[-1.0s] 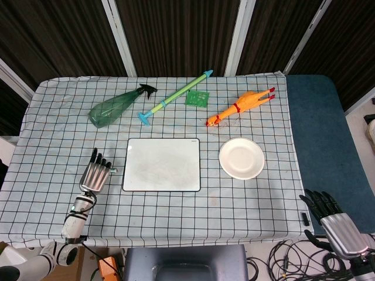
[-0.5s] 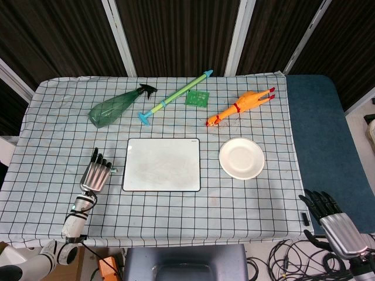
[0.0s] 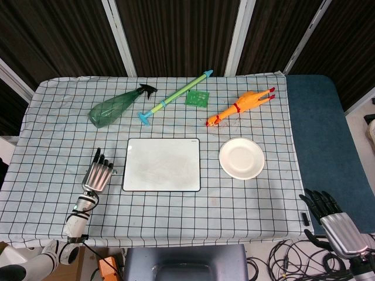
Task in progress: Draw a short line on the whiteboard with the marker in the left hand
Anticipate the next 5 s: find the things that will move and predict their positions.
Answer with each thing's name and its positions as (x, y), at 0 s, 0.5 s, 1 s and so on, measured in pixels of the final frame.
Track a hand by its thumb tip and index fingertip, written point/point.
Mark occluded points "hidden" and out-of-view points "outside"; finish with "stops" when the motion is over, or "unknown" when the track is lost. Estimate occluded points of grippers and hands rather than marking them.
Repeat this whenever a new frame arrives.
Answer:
teal marker pen: (105, 170) (108, 170) (129, 176) (161, 184) (167, 181) (164, 181) (159, 182) (160, 183) (152, 181) (149, 180) (111, 167)
left robot hand: (109, 172)/(111, 166) (111, 171)/(114, 164) (131, 179)/(134, 172) (163, 187)/(165, 179) (169, 184)/(171, 176) (166, 184)/(168, 176) (162, 184)/(163, 176) (161, 186)/(163, 177) (153, 183)/(154, 175) (151, 181)/(152, 173) (111, 169)/(111, 160)
right robot hand: (305, 230)/(299, 195) (305, 229)/(299, 194) (305, 229)/(299, 194) (307, 230)/(302, 194) (312, 228)/(309, 191) (313, 227)/(311, 191) (312, 228)/(309, 191) (312, 228)/(309, 192) (312, 228)/(309, 192) (312, 229)/(309, 193) (311, 231)/(307, 194)

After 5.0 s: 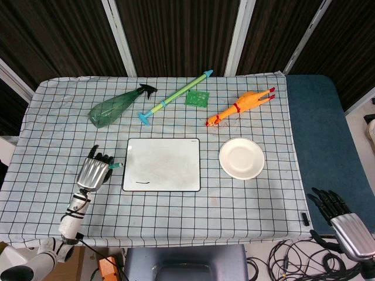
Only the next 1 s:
teal marker pen: (111, 167) (96, 164) (94, 162)
left robot hand: (111, 169)/(111, 160) (97, 171)/(99, 158) (92, 186)/(95, 163)

